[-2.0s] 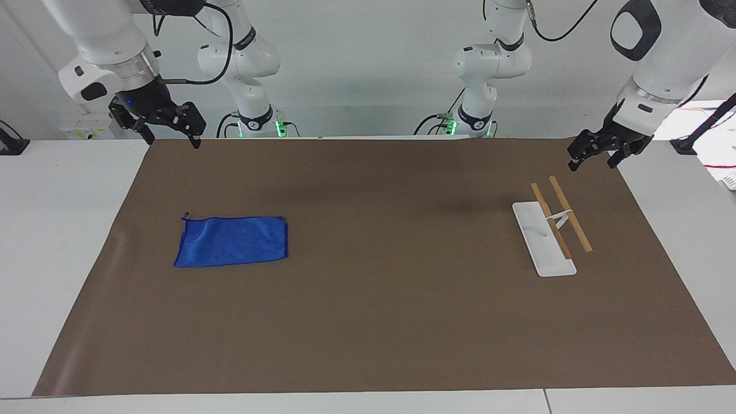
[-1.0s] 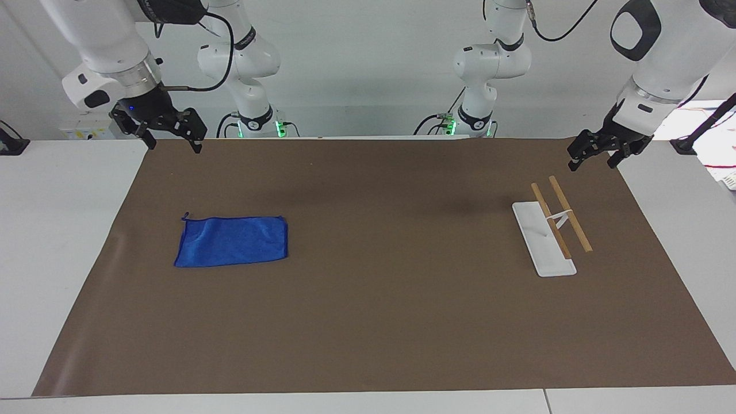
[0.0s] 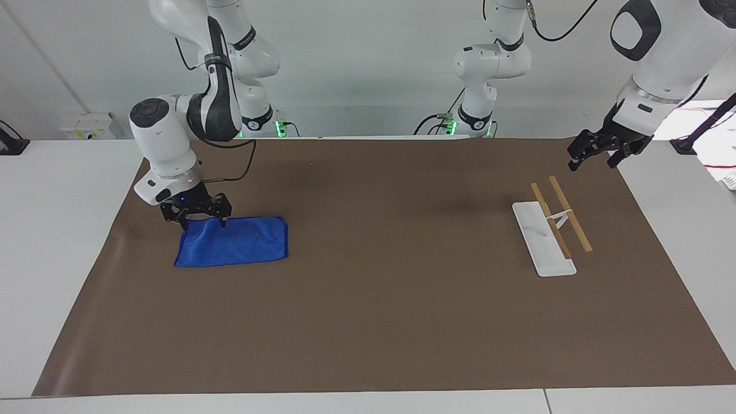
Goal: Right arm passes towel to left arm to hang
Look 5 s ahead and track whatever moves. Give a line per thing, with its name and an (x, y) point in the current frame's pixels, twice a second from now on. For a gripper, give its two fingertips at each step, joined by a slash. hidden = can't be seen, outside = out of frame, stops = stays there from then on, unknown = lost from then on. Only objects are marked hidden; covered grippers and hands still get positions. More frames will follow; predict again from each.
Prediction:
blue towel: (232, 240) (232, 240) (230, 241) (234, 241) (241, 245) (280, 231) (335, 217) (393, 203) (429, 191) (443, 189) (443, 189)
robot's left gripper: (574, 168)/(610, 165) (574, 168)/(610, 165) (574, 168)/(610, 165) (574, 168)/(610, 165) (574, 168)/(610, 165) (574, 168)/(610, 165) (574, 168)/(610, 165) (574, 168)/(610, 165) (543, 169)/(577, 168) (491, 197)/(503, 182) (475, 215)/(470, 190)
robot's right gripper: (189, 226)/(224, 224) (198, 243)/(231, 239) (202, 242)/(228, 238) (214, 240)/(216, 239) (217, 227)/(220, 226) (268, 213)/(271, 212) (321, 204)/(323, 204) (379, 192)/(380, 193) (420, 177)/(421, 178) (437, 174)/(438, 175) (436, 175)/(437, 175)

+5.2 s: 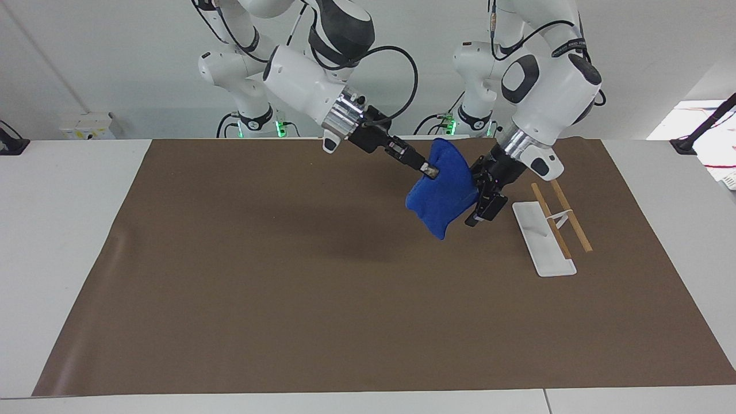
blue towel: (443, 189) (443, 192) (446, 193) (480, 219) (513, 239) (540, 235) (566, 233) (574, 230) (570, 231) stops
robot's left gripper: (470, 223)/(463, 198) (467, 225)/(463, 214) (475, 221)/(475, 220) (494, 224)/(493, 223) (526, 230)/(526, 229) (580, 232)/(579, 231) (614, 218)/(613, 217) (622, 209)/(621, 208) (606, 207)/(605, 206) (604, 203)/(604, 202) (611, 206)/(607, 195)
robot's right gripper: (436, 175)/(437, 175) (436, 175)/(436, 176) (435, 177)/(436, 177) (410, 186)/(420, 188) (317, 223)/(346, 222) (234, 221)/(270, 223) (176, 173)/(218, 176) (155, 153)/(197, 157) stops

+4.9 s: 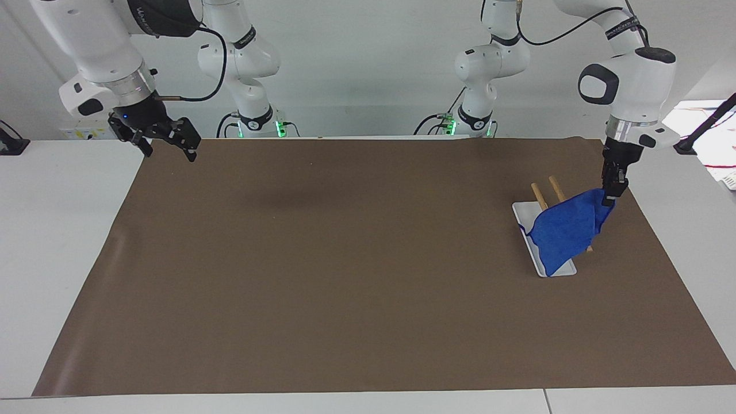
robot's left gripper: (608, 204)/(606, 199) (621, 205)/(621, 185) (581, 198)/(605, 186) (565, 187)/(597, 180) (568, 170)/(603, 165) (577, 155)/(613, 152) stops

